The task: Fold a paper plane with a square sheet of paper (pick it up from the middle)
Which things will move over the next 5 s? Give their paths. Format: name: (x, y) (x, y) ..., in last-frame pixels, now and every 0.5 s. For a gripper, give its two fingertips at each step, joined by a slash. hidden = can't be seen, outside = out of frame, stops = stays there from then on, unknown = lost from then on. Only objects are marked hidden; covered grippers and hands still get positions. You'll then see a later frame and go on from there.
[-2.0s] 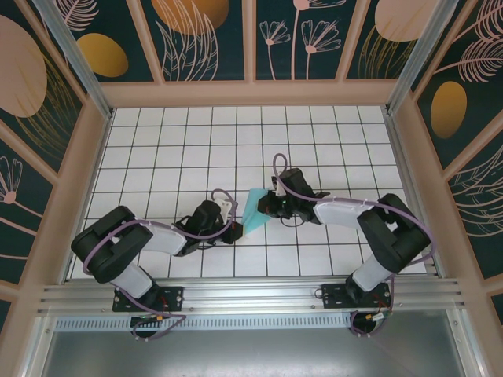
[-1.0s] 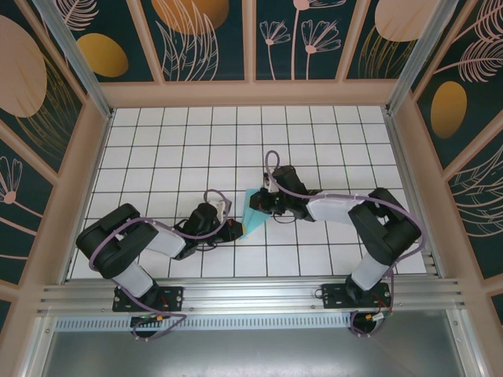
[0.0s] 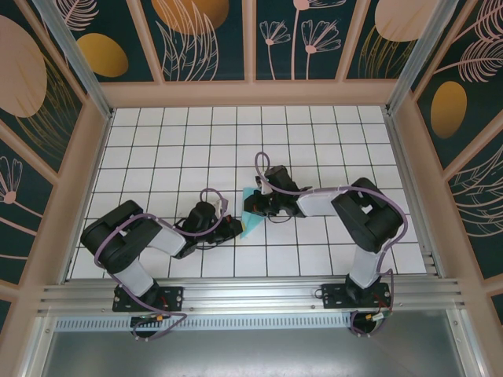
robot's left gripper: (244, 228)/(244, 228) (244, 228)/(246, 227) (244, 229)/(244, 229) (232, 225)/(233, 224) (250, 219)/(250, 219) (246, 230)/(246, 230) (245, 232)/(245, 232) (243, 239)/(243, 239) (247, 222)/(247, 222) (246, 223)/(246, 223) (244, 226)/(244, 226)

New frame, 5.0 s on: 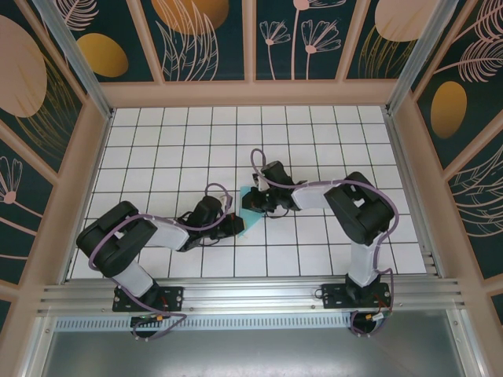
light blue folded paper: (251, 207) (251, 207) (250, 207) (250, 205) (254, 197) (254, 201) (251, 212) stops
robot's left gripper: (244, 226)/(244, 226) (243, 226)/(244, 226) (243, 226)/(243, 226) (243, 227)/(243, 227) (242, 227)/(243, 227) (238, 216)/(238, 216) (246, 221)/(247, 221) stops
robot's right gripper: (242, 205)/(244, 206) (244, 204)/(245, 205) (242, 214)/(243, 214) (245, 197)/(247, 197) (252, 181)/(253, 181) (251, 187)/(252, 187) (250, 198)/(251, 199) (255, 187)/(258, 188) (250, 201)/(251, 201) (254, 191)/(255, 192) (266, 180)/(268, 181)

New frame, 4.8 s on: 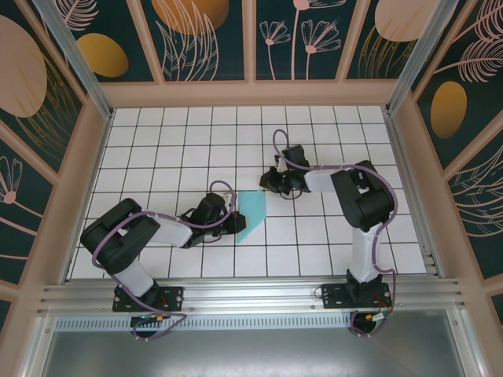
light blue folded paper: (251, 212) (250, 214) (248, 213) (248, 214) (248, 215) (248, 215) (248, 216) (248, 216) (251, 211) (264, 203) (287, 203)
robot's left gripper: (245, 224)/(245, 224) (244, 223)/(244, 223) (244, 214)/(244, 214) (241, 219)/(241, 219) (242, 220)/(242, 220) (242, 221)/(242, 221) (243, 222)/(244, 222) (244, 224)/(244, 224) (244, 222)/(244, 222) (224, 200)/(226, 200) (209, 199)/(212, 198)
robot's right gripper: (261, 184)/(262, 185) (267, 183)/(272, 185) (258, 212)/(266, 215) (259, 215)/(267, 219) (256, 214)/(263, 218) (258, 217)/(265, 221) (252, 214)/(259, 218) (249, 212)/(253, 215) (249, 211)/(249, 211) (271, 181)/(272, 181) (285, 190)/(286, 189)

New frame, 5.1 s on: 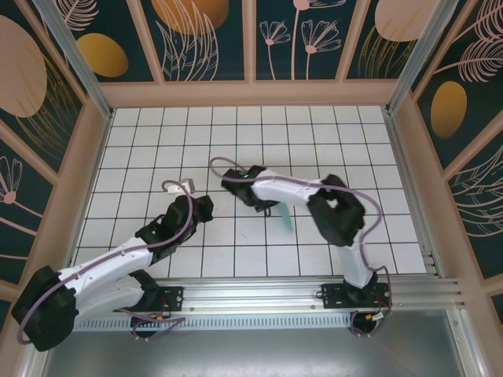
light blue folded paper: (282, 204) (266, 210) (258, 208) (257, 208) (258, 208) (261, 209) stops
robot's left gripper: (206, 199)/(208, 198) (198, 204)/(201, 203) (208, 206)/(211, 205) (228, 207)/(230, 207) (233, 209)/(236, 208) (239, 210)/(245, 208) (243, 213)/(251, 209) (245, 216)/(253, 211) (253, 214)/(259, 210) stops
robot's right gripper: (277, 196)/(277, 196) (253, 209)/(261, 205) (249, 199)/(258, 198) (266, 213)/(267, 213) (269, 214)/(269, 214) (272, 217)/(272, 217) stops

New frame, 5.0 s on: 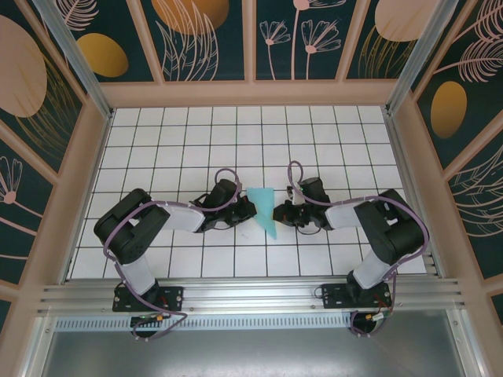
light blue folded paper: (263, 208) (263, 207) (259, 205) (260, 203) (258, 202) (255, 201) (252, 200) (255, 203) (257, 204) stops
robot's left gripper: (255, 212)/(256, 212) (255, 209)/(256, 209) (253, 208)/(253, 208) (254, 206)/(254, 206) (254, 206)/(254, 206) (255, 206)/(255, 206) (247, 202)/(254, 198) (236, 197)/(245, 192) (241, 196)/(246, 193) (247, 200)/(251, 198) (255, 203)/(259, 201)
robot's right gripper: (272, 216)/(274, 217) (275, 215)/(277, 216) (280, 203)/(286, 204) (268, 226)/(276, 222) (260, 225)/(266, 219) (263, 221)/(265, 219) (263, 215)/(264, 215) (262, 218)/(262, 218) (265, 219)/(266, 219) stops

